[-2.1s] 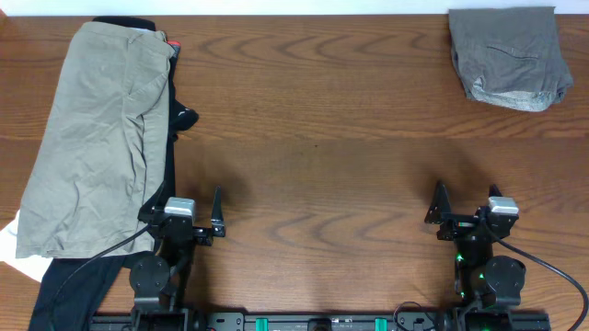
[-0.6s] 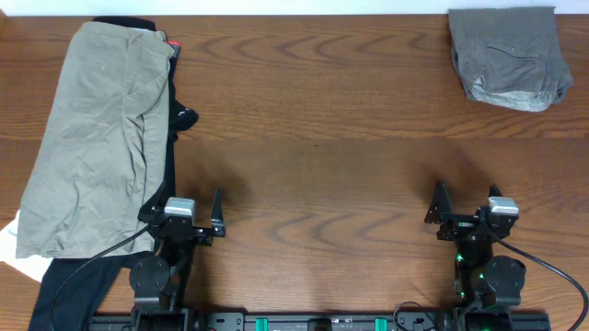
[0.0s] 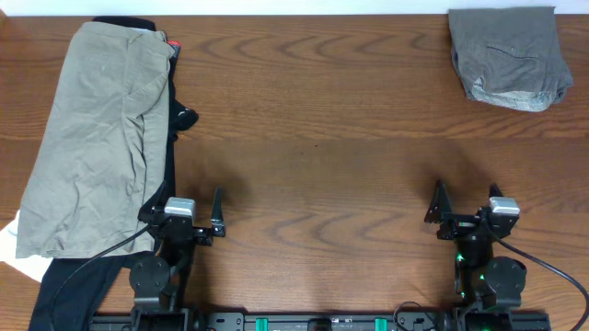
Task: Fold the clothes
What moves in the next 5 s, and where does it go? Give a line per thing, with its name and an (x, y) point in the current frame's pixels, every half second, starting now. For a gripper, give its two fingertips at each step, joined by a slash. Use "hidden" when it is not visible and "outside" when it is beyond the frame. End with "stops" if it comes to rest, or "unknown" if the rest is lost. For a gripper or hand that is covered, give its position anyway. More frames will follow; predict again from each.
khaki shorts: (101, 147) (101, 147) (101, 147) (101, 147) (101, 147) (101, 147) (101, 147) (101, 147) (103, 145) (140, 133) (228, 114)
robot's left gripper: (169, 182)/(218, 188) (169, 182)/(218, 188) (165, 169)/(214, 174) (158, 99)/(209, 103) (131, 89)/(177, 88) (125, 113)/(160, 113) (118, 119)/(143, 117) (119, 118)/(140, 115) (123, 104)/(125, 104) (127, 31)/(128, 31) (247, 2)/(248, 3)
robot's right gripper: (439, 180)/(487, 183) (435, 179)/(481, 180) (436, 156)/(489, 150) (409, 78)/(454, 68) (397, 72)/(434, 64) (395, 80)/(427, 74) (398, 83)/(428, 78) (398, 82)/(428, 78) (397, 81)/(429, 76) (398, 79)/(429, 74) (393, 91)/(421, 83)

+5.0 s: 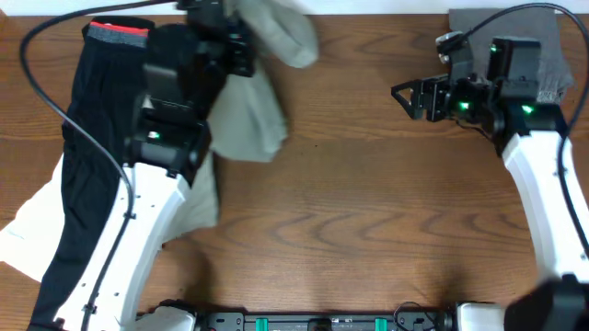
khaki shorts: (228, 114) (359, 109) (348, 152) (343, 150) (338, 149) (333, 147) (333, 147) (337, 144) (346, 141) (353, 144) (354, 145)
robot's left gripper: (247, 2)/(248, 3) (375, 25)/(376, 25) (346, 91)/(347, 92) (305, 82)/(306, 82) (305, 72)/(306, 73) (305, 72)/(306, 72) (305, 72)/(306, 72) (303, 79)/(304, 79) (303, 107)/(304, 108) (274, 132)/(305, 148) (276, 164)/(301, 184)
robot's right gripper: (393, 91)/(421, 83) (433, 93)/(467, 84) (454, 88)/(470, 85) (417, 94)/(427, 92) (380, 126)/(392, 125) (371, 125)/(387, 128) (364, 110)/(376, 111) (392, 76)/(392, 76) (425, 62)/(425, 62) (444, 70)/(444, 70) (445, 72)/(445, 72)

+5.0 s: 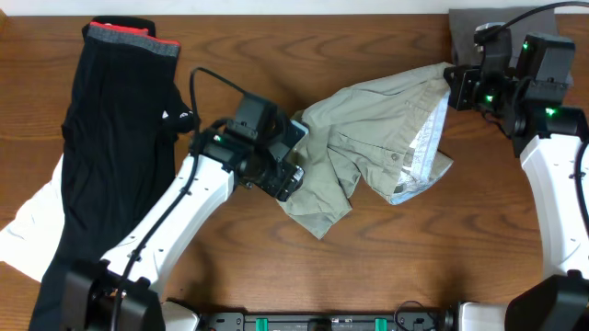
khaki shorts: (354, 145) (355, 146) (355, 143) (345, 123) (334, 112) (350, 147) (361, 170) (350, 152) (342, 153) stops
robot's left gripper: (276, 164)/(301, 184) (285, 167)/(308, 186) (290, 185)/(291, 185) (256, 109)/(257, 110) (212, 88)/(214, 89) (208, 111)/(209, 111) (250, 116)/(251, 117) (266, 93)/(267, 93) (263, 83)/(281, 89) (233, 111)/(254, 117) (226, 85)/(255, 96)
robot's right gripper: (445, 72)/(445, 72) (445, 73)/(445, 73) (444, 73)/(444, 73) (450, 68)/(450, 68) (493, 63)/(493, 63) (531, 98)/(531, 98) (530, 109)/(530, 109) (481, 76)/(481, 76) (451, 84)/(451, 84) (450, 85)/(450, 85) (449, 89)/(449, 89)

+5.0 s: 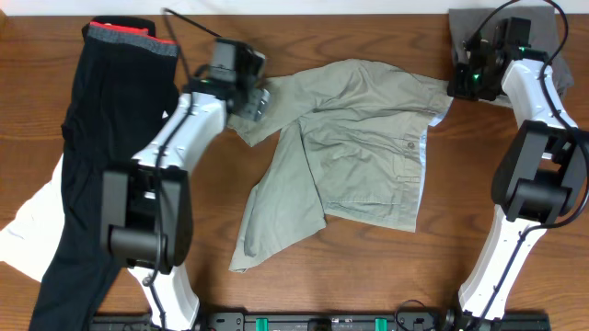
khaki shorts: (339, 152) (339, 152) (338, 150) (335, 145) (332, 140) (335, 133) (345, 123) (351, 116) stops
robot's left gripper: (228, 87)/(257, 99) (231, 91)/(255, 99) (241, 97)/(256, 102) (250, 95)/(251, 95) (227, 29)/(228, 30) (229, 16)/(230, 16) (220, 16)/(221, 16) (196, 35)/(236, 38) (234, 74)/(280, 89) (318, 142)/(357, 162) (332, 174)/(363, 182)
robot's right gripper: (449, 89)/(449, 89) (447, 89)/(447, 89) (444, 89)/(444, 89) (445, 90)/(445, 90) (446, 87)/(446, 87) (454, 68)/(454, 68) (461, 20)/(461, 20) (417, 41)/(454, 41) (439, 30)/(484, 31) (451, 41)/(493, 44) (469, 42)/(511, 49)

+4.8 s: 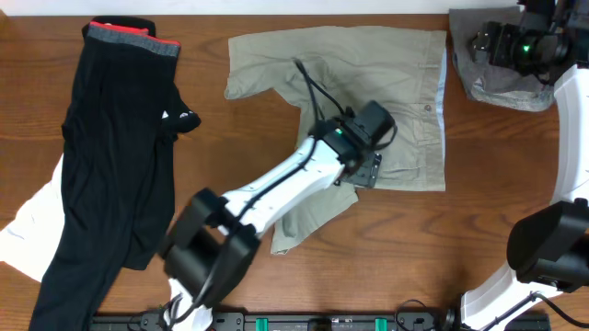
khaki shorts: (351, 116) (351, 116) (349, 114) (337, 113) (322, 110) (316, 109) (316, 109) (316, 109) (316, 109) (321, 110) (323, 111)
robot's left gripper: (333, 163)/(367, 173) (338, 179)/(352, 183) (330, 173)/(331, 173) (249, 111)/(250, 111) (177, 94)/(215, 87) (165, 135)/(213, 128) (184, 188)/(227, 177) (196, 186)/(229, 175) (210, 175)/(211, 175) (206, 176)/(207, 175) (197, 183)/(199, 183)
robot's right gripper: (469, 42)/(510, 49) (470, 42)/(512, 49) (472, 43)/(514, 50) (467, 55)/(507, 63) (456, 73)/(494, 81) (422, 107)/(452, 112) (390, 165)/(418, 168) (390, 184)/(415, 187) (395, 191)/(412, 193) (417, 186)/(417, 186) (427, 185)/(443, 189)

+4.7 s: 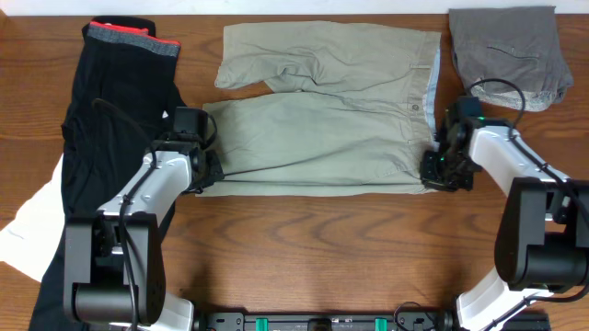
khaki shorts: (323, 110) (323, 112) (324, 113) (324, 113) (324, 113) (324, 113) (324, 113) (324, 113) (323, 118) (323, 138) (325, 146)
robot's left gripper: (200, 177)/(201, 176) (188, 199)/(199, 196) (177, 198)/(206, 189) (190, 194)/(217, 185) (204, 190)/(205, 190) (204, 190)/(205, 189) (204, 189)/(205, 189) (201, 193)/(202, 193) (184, 183)/(185, 183) (159, 184)/(160, 184) (163, 157)/(164, 156)
robot's right gripper: (429, 185)/(434, 186) (426, 182)/(454, 189) (429, 171)/(466, 180) (419, 172)/(453, 179) (425, 172)/(456, 179) (430, 169)/(453, 182) (424, 179)/(438, 191) (430, 181)/(430, 181) (454, 164)/(454, 164) (472, 180)/(472, 180) (477, 164)/(477, 164)

